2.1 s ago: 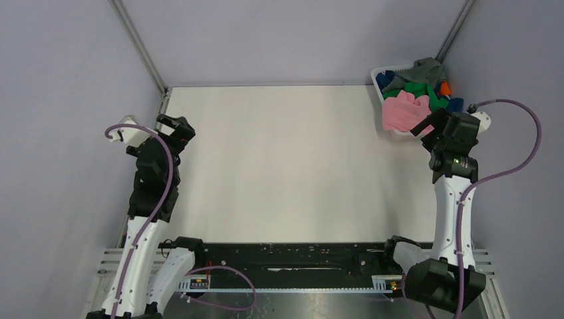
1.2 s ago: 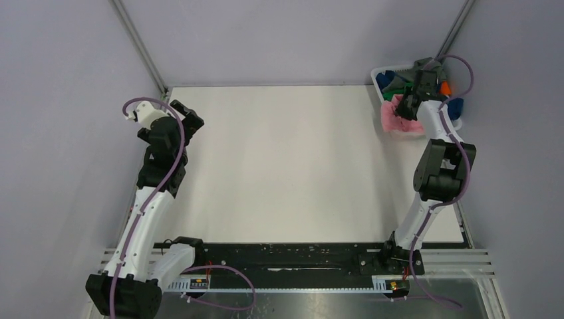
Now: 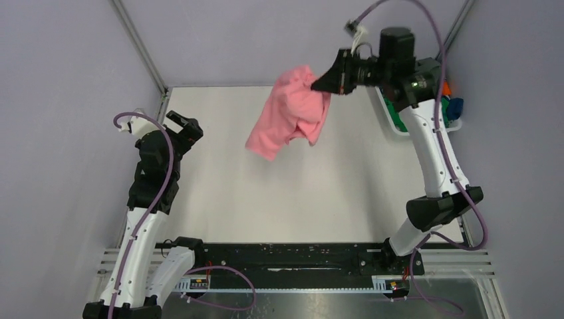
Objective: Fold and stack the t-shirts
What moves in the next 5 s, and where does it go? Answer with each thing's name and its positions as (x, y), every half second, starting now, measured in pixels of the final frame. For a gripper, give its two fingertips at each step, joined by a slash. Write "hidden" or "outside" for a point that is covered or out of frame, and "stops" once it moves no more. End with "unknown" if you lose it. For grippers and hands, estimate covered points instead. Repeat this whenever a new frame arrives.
pink t-shirt: (291, 112) (305, 175) (309, 176) (309, 176) (308, 175) (303, 168) (293, 149) (282, 140) (275, 183) stops
robot's left gripper: (173, 137)/(194, 119) (214, 154)/(235, 142) (252, 206)/(272, 204) (265, 207)/(273, 206) (256, 199)/(257, 199) (250, 188)/(250, 188) (203, 131)/(204, 131) (172, 108)/(173, 108) (214, 160)/(215, 160) (216, 159)/(217, 159) (218, 163)/(219, 163)
robot's right gripper: (313, 85)/(313, 85) (345, 159)/(369, 162) (357, 153)/(382, 160) (335, 128)/(357, 133) (328, 134)/(349, 137) (336, 145)/(336, 145) (390, 81)/(390, 81) (418, 91)/(418, 91) (345, 138)/(366, 140) (350, 158)/(370, 161) (341, 171)/(357, 174)

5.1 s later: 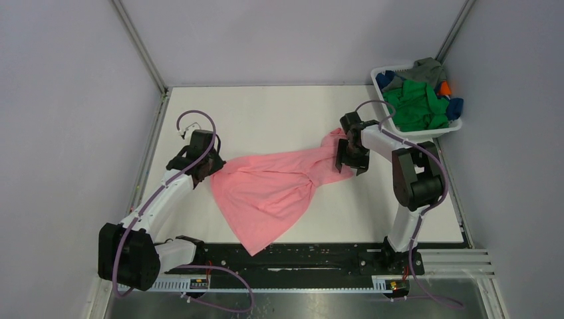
pink t-shirt: (275, 187) (274, 187) (272, 187) (258, 157) (321, 166) (290, 175) (296, 179) (296, 176) (296, 174) (295, 170) (296, 168)
robot's left gripper: (218, 163)/(219, 163) (215, 163)/(216, 163) (212, 162)/(213, 162) (180, 123)/(181, 123) (129, 126)/(130, 126) (182, 90)/(182, 90) (208, 126)/(225, 111) (223, 139)/(239, 124) (230, 152)/(247, 137) (230, 156)/(246, 141) (227, 159)/(244, 144)
robot's right gripper: (341, 171)/(357, 174) (333, 171)/(348, 174) (344, 168)/(344, 168) (384, 109)/(384, 109) (446, 103)/(446, 103) (399, 58)/(399, 58) (331, 96)/(352, 100) (327, 121)/(347, 129) (318, 117)/(333, 131) (314, 104)/(325, 120) (311, 101)/(322, 117)

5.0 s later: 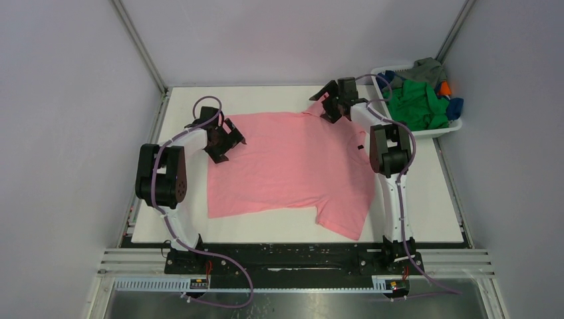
pink t-shirt: (296, 167) (294, 182) (290, 199) (290, 199) (290, 199) (290, 199) (290, 199) (290, 199) (291, 198) (296, 193) (297, 185)
robot's left gripper: (227, 159)/(244, 143) (225, 171)/(242, 155) (225, 182)/(245, 168) (231, 174)/(250, 161) (231, 175)/(251, 162) (231, 176)/(251, 162) (231, 177)/(250, 163) (231, 176)/(250, 164) (232, 177)/(250, 164) (232, 177)/(251, 165) (235, 170)/(254, 156)
robot's right gripper: (311, 99)/(322, 115) (322, 141)/(336, 157) (327, 157)/(345, 171) (331, 156)/(350, 167) (332, 171)/(344, 176) (335, 176)/(342, 178) (336, 167)/(340, 169) (337, 170)/(344, 172) (339, 164)/(339, 164) (305, 134)/(323, 133) (321, 161)/(343, 164)

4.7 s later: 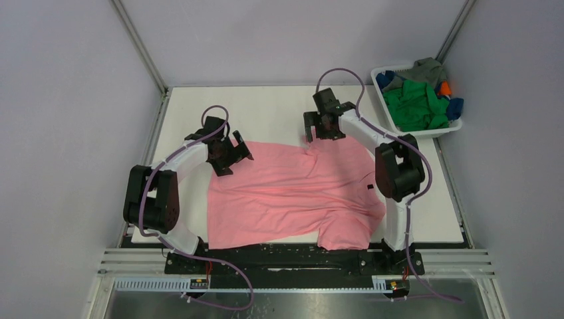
pink t-shirt: (296, 191) (298, 179) (298, 154) (300, 151) (301, 149) (301, 149) (301, 149) (301, 149) (300, 154) (299, 158) (298, 151)
robot's left gripper: (233, 172)/(252, 159) (238, 163)/(256, 148) (241, 127)/(255, 111) (223, 132)/(240, 115) (207, 210)/(224, 193) (216, 195)/(221, 190) (218, 192)/(218, 191) (217, 191)/(217, 190) (217, 193)/(217, 193) (210, 202)/(211, 201) (218, 177)/(218, 177)
robot's right gripper: (311, 141)/(333, 138) (326, 153)/(346, 162) (322, 109)/(339, 120) (337, 110)/(356, 119) (346, 131)/(365, 139) (355, 132)/(375, 142) (355, 152)/(378, 161) (340, 211)/(359, 212) (349, 219)/(349, 219) (346, 233)/(346, 233) (340, 182)/(340, 182)

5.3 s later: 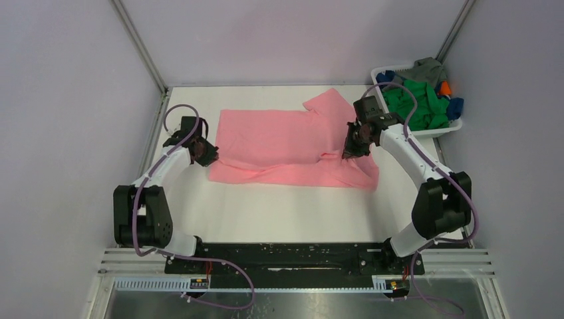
pink t-shirt: (298, 145) (298, 143) (298, 146) (300, 165) (300, 180) (300, 184) (300, 184) (300, 184) (300, 185) (299, 186) (297, 190)
robot's left gripper: (216, 158)/(216, 158) (210, 151)/(225, 133) (229, 160)/(245, 144) (225, 189)/(242, 172) (216, 206)/(234, 188) (209, 143)/(227, 128) (218, 145)/(230, 136) (226, 150)/(227, 149) (225, 151)/(225, 150) (224, 149)/(224, 149) (221, 156)/(222, 156)
robot's right gripper: (344, 157)/(344, 157) (336, 128)/(359, 132) (326, 162)/(348, 168) (329, 192)/(351, 197) (333, 202)/(357, 207) (321, 118)/(341, 127) (322, 103)/(340, 113) (323, 116)/(342, 125) (333, 131)/(335, 131) (336, 131)/(336, 131) (340, 154)/(340, 154)

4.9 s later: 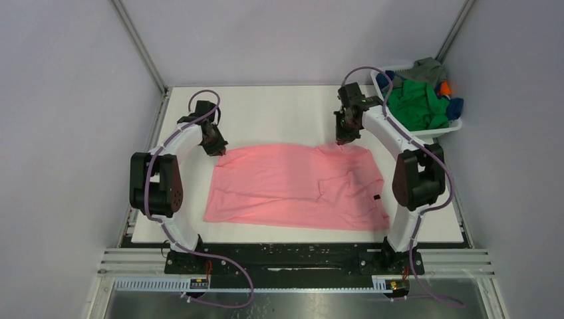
pink t-shirt: (297, 187) (298, 196) (297, 197) (297, 197) (292, 183) (290, 170) stops
robot's left gripper: (222, 153)/(223, 153) (217, 163)/(217, 163) (196, 176)/(217, 163) (222, 169)/(242, 155) (234, 184)/(253, 170) (258, 198)/(276, 184) (285, 213)/(305, 201) (264, 204)/(286, 195) (250, 221)/(265, 217) (260, 221)/(264, 220) (262, 230)/(262, 230)
robot's right gripper: (339, 144)/(339, 144) (348, 172)/(348, 172) (338, 214)/(362, 211) (327, 196)/(350, 198) (325, 164)/(345, 174) (304, 118)/(321, 128) (277, 109)/(292, 118) (289, 107)/(308, 114) (314, 195)/(336, 197) (313, 236)/(332, 233) (313, 239)/(320, 238)

